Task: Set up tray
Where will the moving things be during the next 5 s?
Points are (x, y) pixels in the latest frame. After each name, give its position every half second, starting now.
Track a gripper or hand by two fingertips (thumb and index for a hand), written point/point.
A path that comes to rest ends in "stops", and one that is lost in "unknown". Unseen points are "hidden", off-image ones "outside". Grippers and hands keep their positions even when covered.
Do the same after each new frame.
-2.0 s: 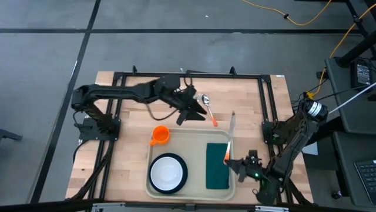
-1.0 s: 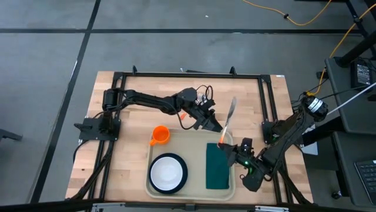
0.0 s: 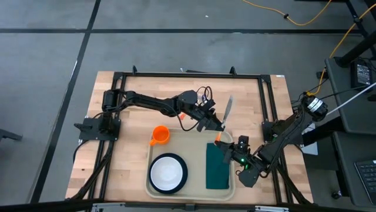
knife with orange handle: (224, 120) (224, 120) (224, 120) (224, 121) (224, 120) (223, 105) (225, 95) (230, 93) stops
robot's left gripper: (225, 128)/(224, 131) (224, 129)/(224, 130) (224, 130)/(224, 130) (224, 128)/(224, 128) (224, 127)/(224, 127) (223, 114)/(223, 115) (227, 102)/(227, 102) (232, 97)/(232, 97) (233, 102)/(233, 102) stops
robot's right gripper: (216, 142)/(216, 142) (216, 142)/(216, 142) (214, 145)/(215, 144) (216, 145)/(217, 144) (218, 142)/(219, 141) (228, 135)/(229, 133) (232, 123)/(233, 121) (237, 108)/(238, 107) (232, 114)/(232, 113) (229, 113)/(229, 112) (225, 110)/(225, 109)

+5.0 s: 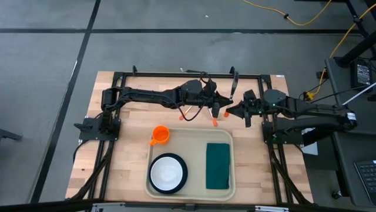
knife with orange handle: (232, 94) (232, 93) (231, 91) (232, 91) (232, 91) (232, 91) (232, 91) (232, 92) (232, 93) (236, 102) (233, 120)
robot's left gripper: (233, 103)/(233, 103) (233, 101)/(233, 101) (233, 99)/(233, 99) (233, 99)/(233, 99) (233, 98)/(233, 98) (233, 98)/(233, 98) (233, 98)/(233, 98) (233, 99)/(233, 100) (232, 99)/(233, 102) (222, 87)/(222, 92) (207, 74)/(209, 79)
robot's right gripper: (225, 110)/(225, 109) (225, 108)/(225, 108) (229, 109)/(229, 107) (233, 106)/(234, 103) (226, 105)/(226, 102) (225, 106)/(225, 104) (226, 105)/(226, 105) (226, 106)/(226, 105) (226, 107)/(226, 106) (232, 116)/(232, 116) (230, 132)/(230, 132)

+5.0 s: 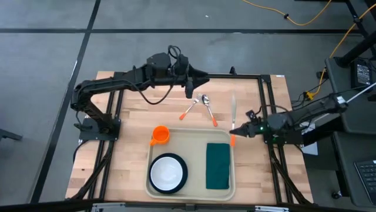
knife with orange handle: (233, 120) (231, 139) (225, 160) (223, 170) (226, 170) (226, 168) stops
robot's left gripper: (207, 74)/(209, 79) (205, 76)/(207, 81) (206, 79)/(207, 85) (206, 82)/(207, 88) stops
robot's right gripper: (230, 132)/(230, 132) (228, 150)/(228, 150) (220, 173)/(220, 173) (218, 179)/(218, 180) (223, 180)/(223, 180) (222, 177)/(222, 177) (221, 176)/(221, 176) stops

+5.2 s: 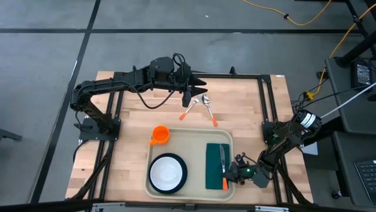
robot's left gripper: (206, 84)/(207, 90) (206, 85)/(207, 91) (208, 98)/(209, 104) (208, 145)/(207, 147) (213, 155)/(213, 155) (220, 154)/(220, 154) (212, 155)/(212, 155) stops
robot's right gripper: (220, 176)/(221, 178) (220, 178)/(222, 179) (221, 178)/(223, 179) (230, 149)/(231, 147) (242, 133)/(242, 133) (244, 171)/(244, 171) (230, 179)/(230, 179) (224, 182)/(224, 182) (231, 186)/(231, 185) (226, 181)/(226, 181) (227, 183)/(227, 183)

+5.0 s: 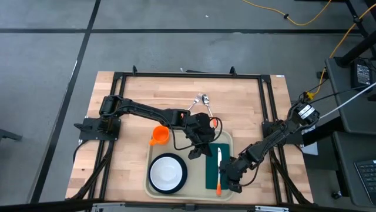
human hand on the left: outside outside outside outside outside outside (44, 97)/(48, 104) (73, 62)/(77, 69) (97, 44)/(100, 51) (88, 37)/(86, 42) outside
robot's left gripper: (212, 156)/(212, 156) (211, 156)/(211, 156) (208, 166)/(208, 166) (215, 175)/(215, 176) (219, 174)/(219, 175) (216, 169)/(216, 169) (217, 164)/(217, 164) (216, 163)/(216, 163) (219, 156)/(219, 156) (215, 158)/(215, 158) (215, 158)/(215, 158)
robot's right gripper: (227, 183)/(227, 183) (229, 185)/(229, 185) (228, 183)/(228, 183) (225, 182)/(225, 182) (225, 182)/(225, 182) (225, 182)/(225, 182) (226, 182)/(226, 182) (226, 182)/(226, 182) (227, 183)/(227, 183) (232, 185)/(232, 185) (233, 178)/(233, 178)

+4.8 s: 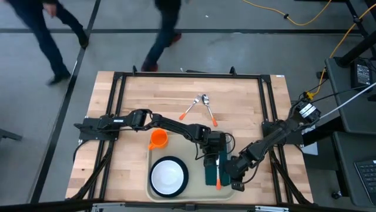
robot's left gripper: (215, 158)/(215, 158) (218, 157)/(218, 157) (216, 155)/(216, 155) (210, 157)/(210, 157) (209, 156)/(209, 156) (210, 151)/(210, 151) stops
robot's right gripper: (231, 183)/(231, 183) (228, 174)/(228, 174) (224, 170)/(224, 170) (225, 171)/(225, 171) (225, 175)/(225, 175) (222, 186)/(222, 186) (220, 187)/(220, 187) (220, 192)/(220, 192) (219, 196)/(219, 196) stops

